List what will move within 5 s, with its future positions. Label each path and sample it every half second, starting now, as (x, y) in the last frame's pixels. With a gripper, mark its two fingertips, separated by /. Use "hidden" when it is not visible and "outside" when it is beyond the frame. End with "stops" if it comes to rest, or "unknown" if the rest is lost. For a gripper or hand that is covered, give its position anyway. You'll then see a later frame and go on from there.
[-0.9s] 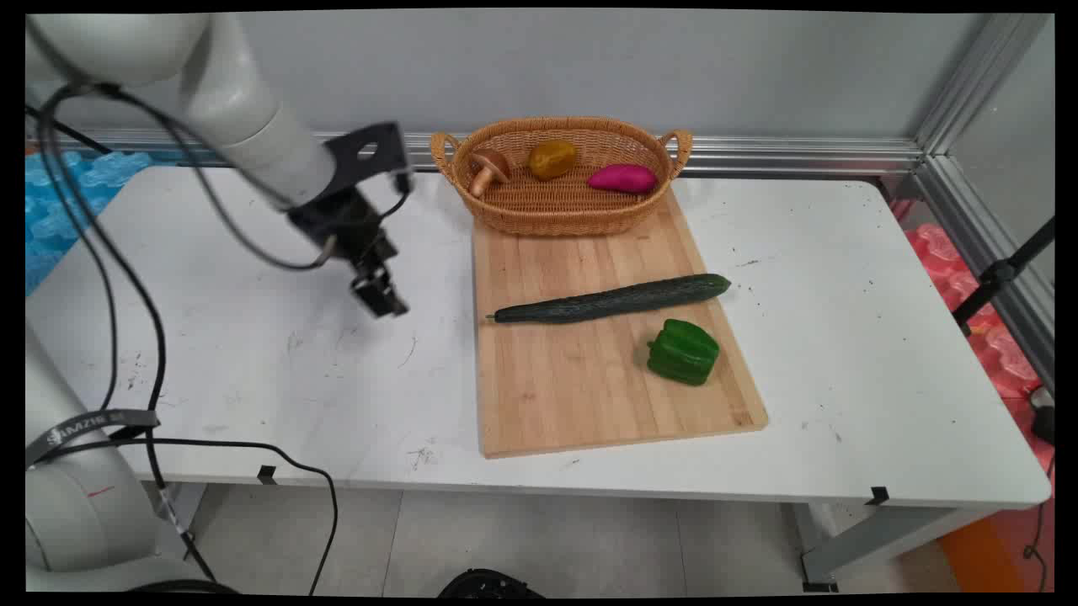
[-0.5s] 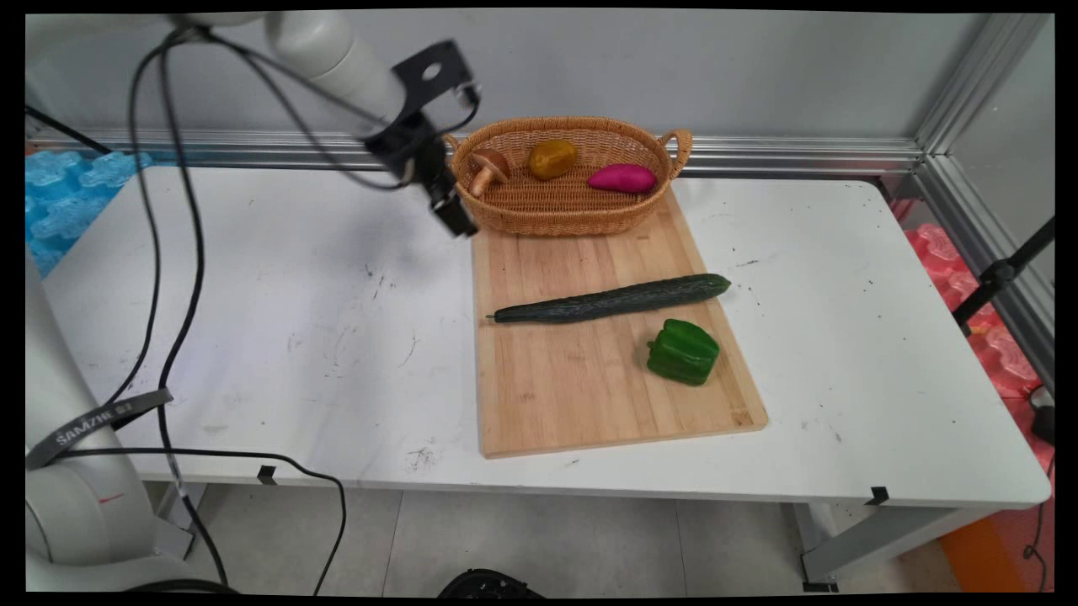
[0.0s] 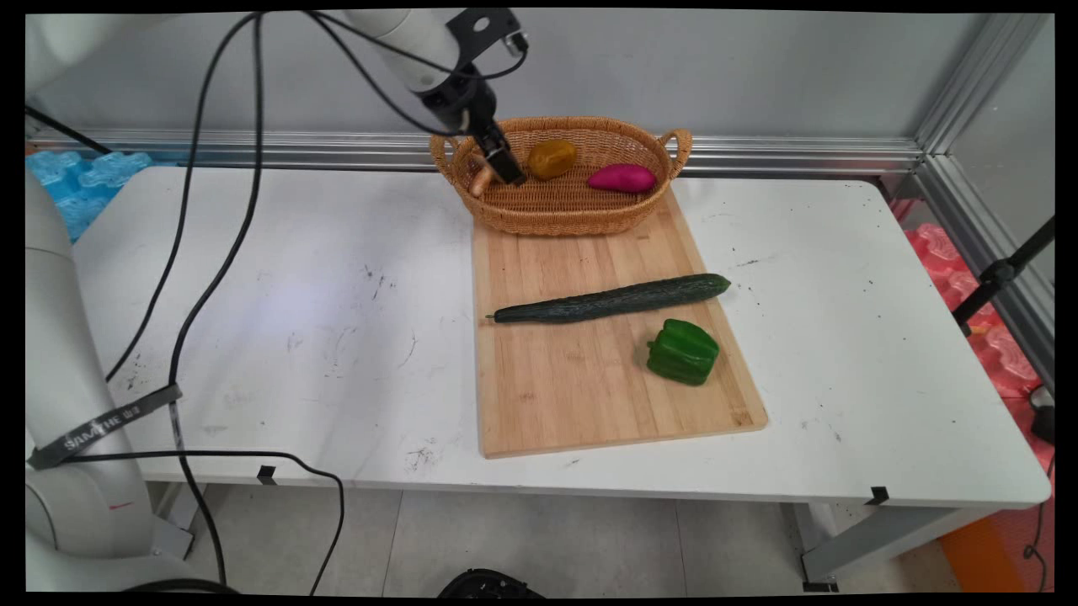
yellow potato: (552, 158) (552, 158) (552, 158) (552, 158) (552, 158) (552, 158) (551, 158) (560, 143) (588, 134) (602, 166) (590, 229)
black robot gripper: (515, 182)/(519, 172) (534, 166)/(536, 156) (544, 159)/(546, 149) (553, 158)/(553, 147) (558, 162)/(556, 149) (559, 168)/(557, 153) (559, 168)/(558, 155) (568, 154)/(567, 139) (598, 144)/(596, 129) (613, 177)/(613, 160) (597, 244)/(604, 225)

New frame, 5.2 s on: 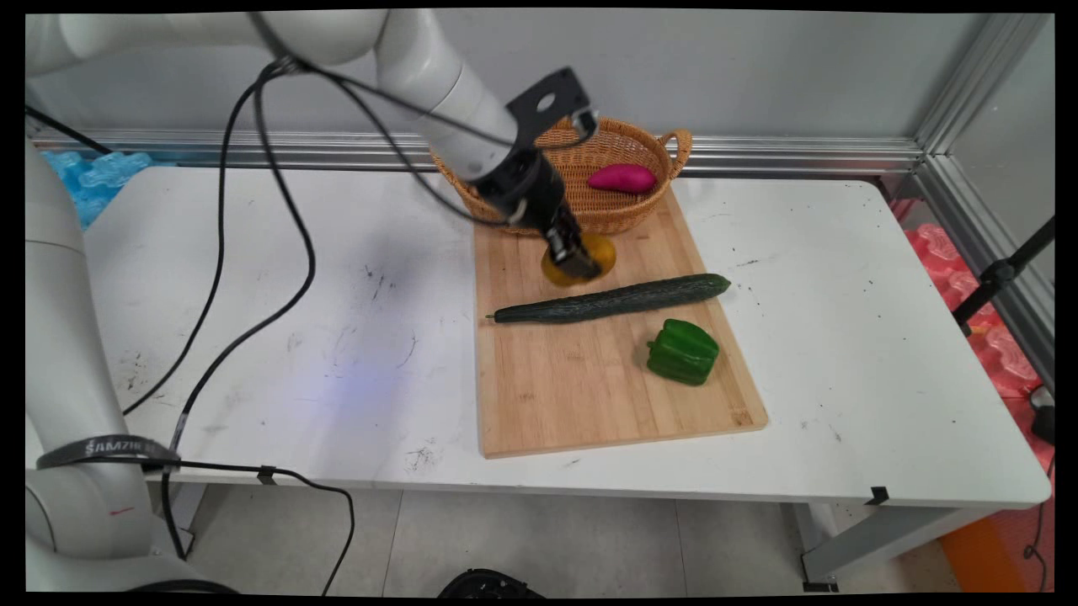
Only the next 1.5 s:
yellow potato: (578, 259) (565, 305) (567, 332) (571, 345)
black robot gripper: (583, 276)/(593, 258) (566, 324)/(579, 303) (567, 353)/(580, 331) (571, 367)/(583, 343)

